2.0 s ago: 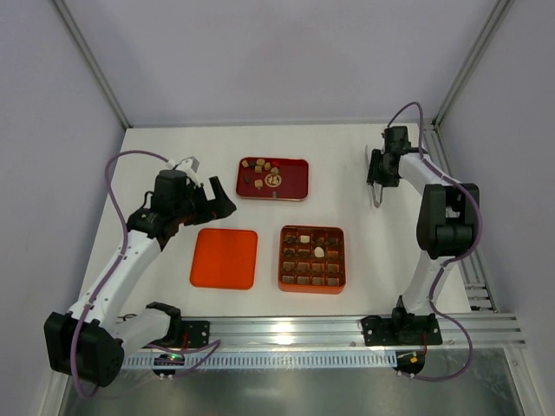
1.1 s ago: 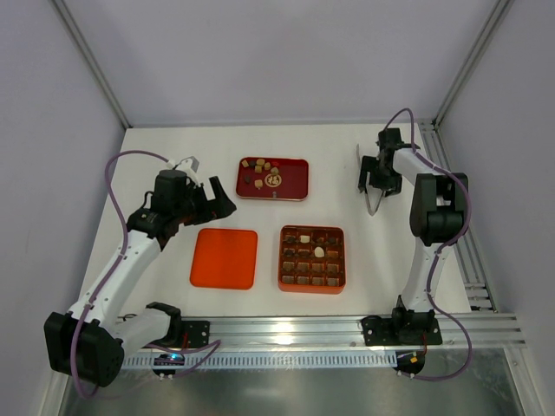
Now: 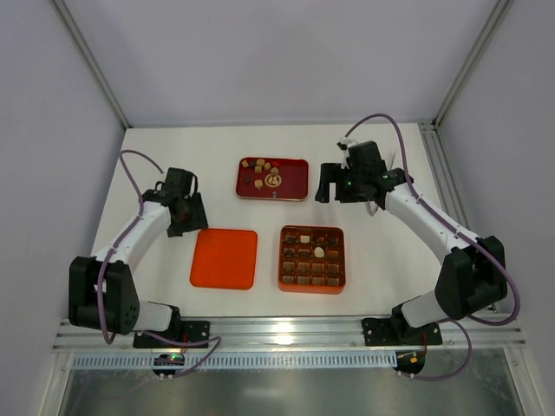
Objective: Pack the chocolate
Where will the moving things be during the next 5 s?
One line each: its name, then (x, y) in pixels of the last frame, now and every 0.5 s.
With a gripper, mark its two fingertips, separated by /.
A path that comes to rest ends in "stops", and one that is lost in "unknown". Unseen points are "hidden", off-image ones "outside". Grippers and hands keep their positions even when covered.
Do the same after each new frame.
orange square lid: (224, 258) (224, 258) (225, 255) (228, 247) (231, 244) (233, 240) (234, 238) (236, 236) (235, 234) (236, 230) (238, 227)
robot's left gripper: (183, 234)/(203, 228) (191, 248)/(200, 245) (195, 242)/(196, 242) (196, 238)/(197, 238) (200, 233)/(200, 233) (200, 230)/(200, 230) (200, 230)/(201, 230) (202, 230)/(202, 230) (201, 228)/(201, 228) (202, 226)/(202, 226) (202, 222)/(205, 220)
robot's right gripper: (318, 197)/(343, 197) (298, 206)/(322, 203) (288, 211)/(311, 207) (266, 204)/(287, 199) (255, 206)/(276, 200) (253, 216)/(271, 211) (247, 218)/(263, 213) (244, 221)/(260, 218) (242, 221)/(253, 220) (239, 213)/(244, 213) (241, 208)/(243, 209)

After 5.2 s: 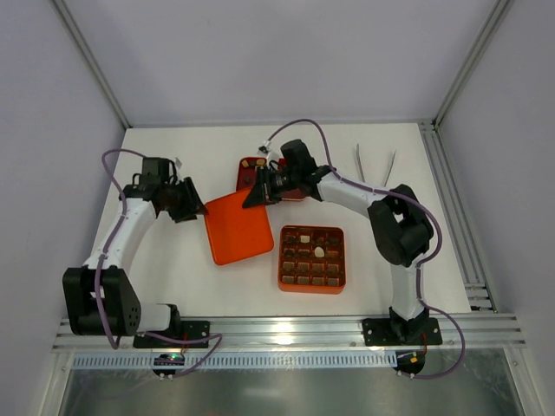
orange square lid: (238, 226) (265, 189) (277, 167) (278, 162) (278, 164) (277, 167) (277, 166) (271, 168) (260, 172) (291, 214) (303, 227)
robot's left gripper: (197, 217)/(208, 212) (221, 196)/(245, 202) (258, 200)/(279, 225) (268, 186)/(283, 208) (279, 178)/(287, 191) (286, 179)/(287, 181) (287, 177)/(288, 179) (281, 175)/(283, 177) (264, 158)/(266, 159) (284, 201)/(285, 199) (292, 207)/(293, 206)
robot's right gripper: (244, 206)/(246, 206) (275, 175)/(276, 176) (292, 146)/(293, 148) (295, 144)/(296, 146) (295, 149)/(296, 151) (294, 152)/(295, 153) (292, 146)/(302, 160) (320, 118)/(333, 132) (335, 150)/(353, 160) (339, 189)/(358, 197) (339, 209)/(358, 217)

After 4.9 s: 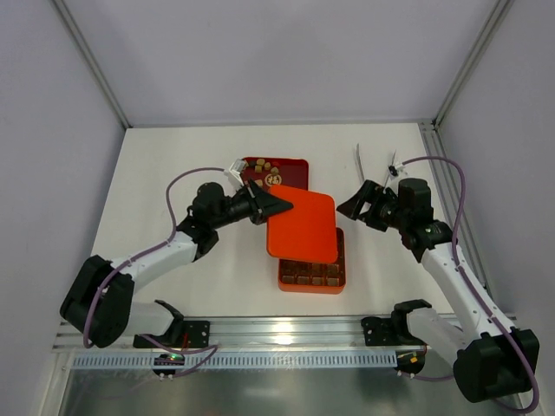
orange square lid: (302, 224) (306, 235) (308, 244) (309, 247) (309, 248) (308, 249) (306, 250) (303, 251) (299, 252) (296, 252) (294, 252)
robot's left gripper: (291, 205)/(292, 204) (297, 216)/(298, 215) (300, 226)/(301, 225) (301, 227)/(301, 226) (301, 229)/(301, 228) (299, 233)/(301, 229) (297, 238)/(300, 231) (292, 236)/(296, 230) (285, 244)/(291, 238) (281, 244)/(288, 238) (276, 244)/(285, 237)
robot's right gripper: (339, 208)/(358, 216) (339, 219)/(358, 227) (339, 225)/(357, 233) (339, 228)/(357, 236) (339, 229)/(357, 237) (339, 230)/(357, 238) (339, 232)/(357, 239) stops

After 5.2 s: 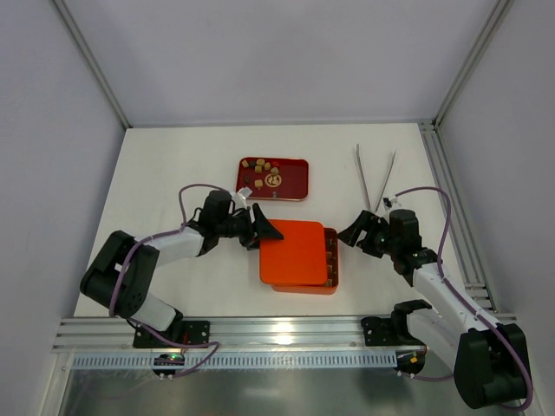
orange square lid: (293, 252) (293, 252) (293, 251) (293, 249) (296, 249) (300, 251) (303, 253) stops
robot's left gripper: (274, 243)/(282, 236) (271, 242)/(278, 236) (268, 246)/(275, 241) (268, 244)/(276, 239) (270, 242)/(278, 238) (274, 247)/(282, 244) (275, 249)/(284, 246) (275, 251)/(284, 249) stops
robot's right gripper: (339, 235)/(356, 243) (339, 235)/(356, 242) (337, 234)/(353, 240) (332, 237)/(347, 243) (326, 239)/(342, 244) (323, 241)/(339, 246) (323, 242)/(339, 246) (321, 242)/(337, 246) (319, 236)/(336, 241) stops

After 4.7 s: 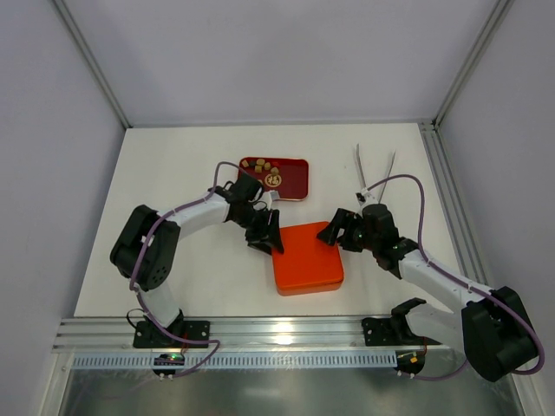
robot's left gripper: (274, 253)/(284, 252) (274, 253)/(285, 252) (273, 254)/(284, 253) (269, 253)/(283, 253) (271, 253)/(282, 253) (273, 253)/(281, 252) (274, 252)/(282, 251) (273, 242)/(287, 241) (272, 240)/(289, 239) (271, 249)/(287, 247) (275, 260)/(289, 257)
robot's right gripper: (318, 235)/(335, 239) (317, 234)/(335, 238) (317, 234)/(335, 238) (314, 237)/(332, 241) (316, 242)/(334, 246) (318, 240)/(333, 243) (321, 235)/(334, 239) (321, 239)/(338, 244) (323, 245)/(342, 250) (326, 262)/(344, 267) (328, 265)/(340, 270)

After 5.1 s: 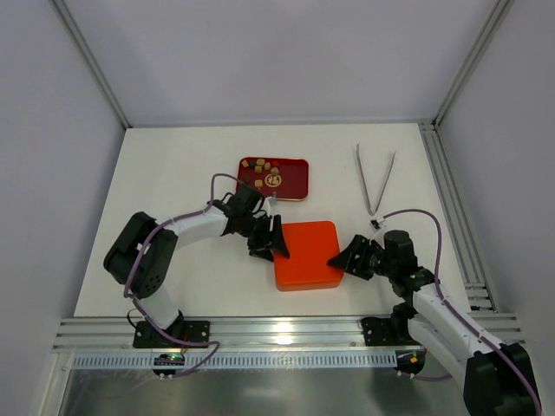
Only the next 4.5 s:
robot's left gripper: (275, 260)/(289, 256) (277, 260)/(289, 256) (277, 261)/(290, 257) (278, 261)/(293, 257) (276, 263)/(290, 260) (275, 277)/(287, 274) (277, 278)/(288, 275) (281, 277)/(294, 274) (271, 248)/(285, 243) (269, 246)/(284, 241)
robot's right gripper: (328, 263)/(340, 268) (327, 257)/(338, 261) (327, 256)/(341, 261) (334, 278)/(353, 285) (334, 284)/(348, 292) (330, 282)/(340, 289) (330, 277)/(339, 284) (334, 283)/(345, 289) (333, 246)/(352, 253) (330, 218)/(350, 224)

